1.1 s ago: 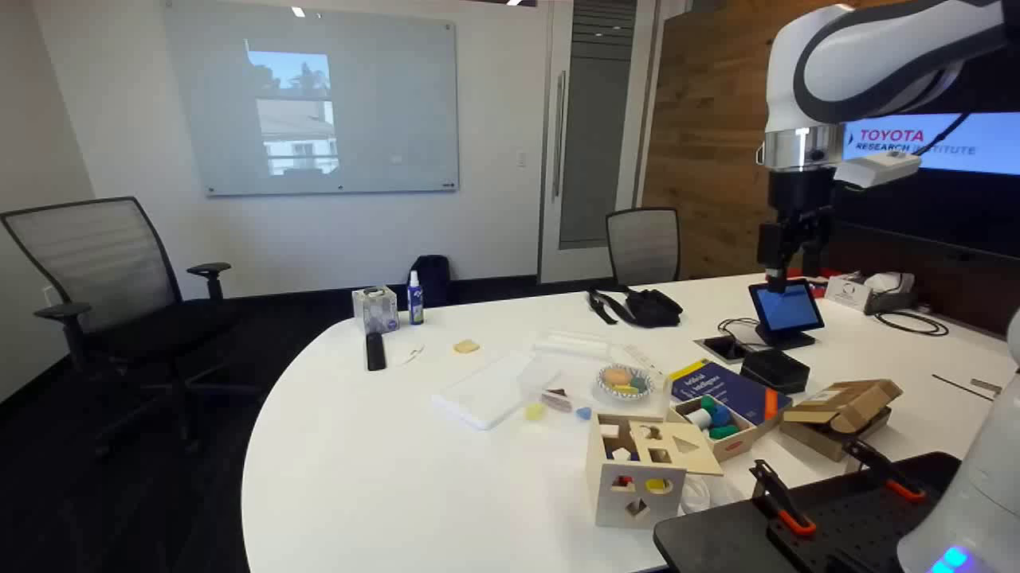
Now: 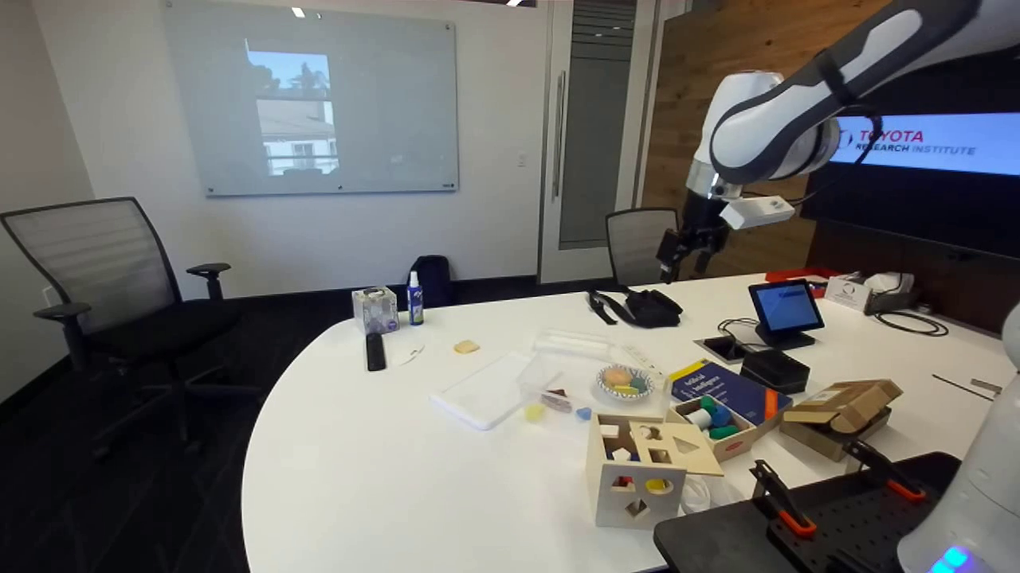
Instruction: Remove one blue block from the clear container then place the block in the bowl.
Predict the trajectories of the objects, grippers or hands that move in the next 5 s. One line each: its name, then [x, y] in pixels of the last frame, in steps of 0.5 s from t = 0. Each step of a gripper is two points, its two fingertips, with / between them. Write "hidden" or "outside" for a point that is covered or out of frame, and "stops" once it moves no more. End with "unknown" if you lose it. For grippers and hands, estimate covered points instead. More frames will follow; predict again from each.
small blue block: [583, 412] [583, 412] [583, 412] [583, 412] [583, 412] [583, 412] [583, 412] [583, 410] [603, 371] [624, 332] [638, 341]
gripper: [695, 272]/[665, 281] [652, 311]/[623, 318] [626, 358]/[599, 366] [612, 382]/[585, 393] [608, 392]/[581, 405] [601, 399]/[575, 411] [590, 408]/[574, 417] [583, 407]/[573, 412] [582, 369]/[572, 373] [619, 322]/[609, 324] [646, 337]/[635, 339]

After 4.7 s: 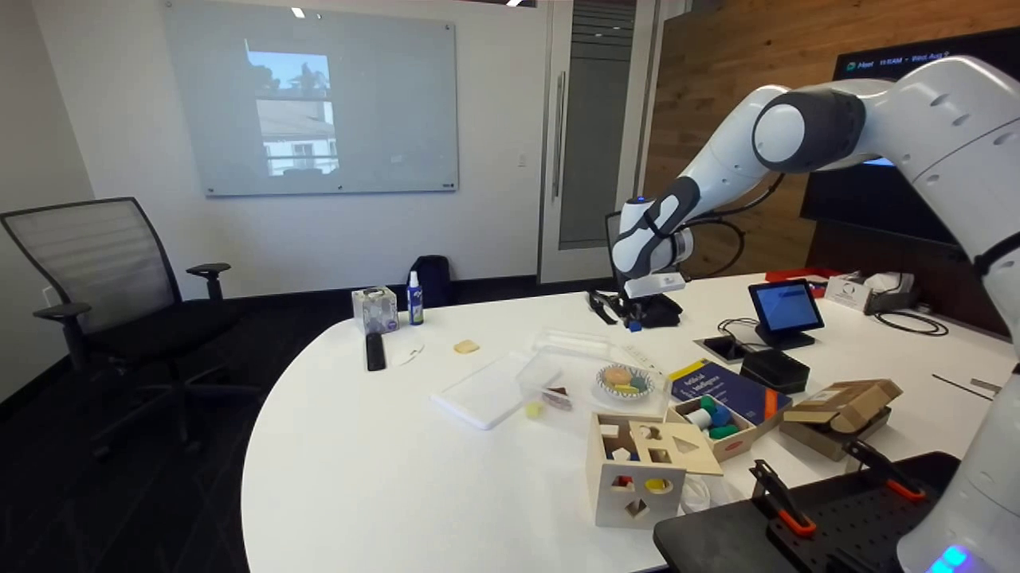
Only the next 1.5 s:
small blue block: [634, 325] [640, 349] [639, 364] [636, 376]
gripper: [636, 323]/[625, 325] [644, 346]/[633, 348] [643, 359]/[631, 362] [641, 344]/[612, 350]

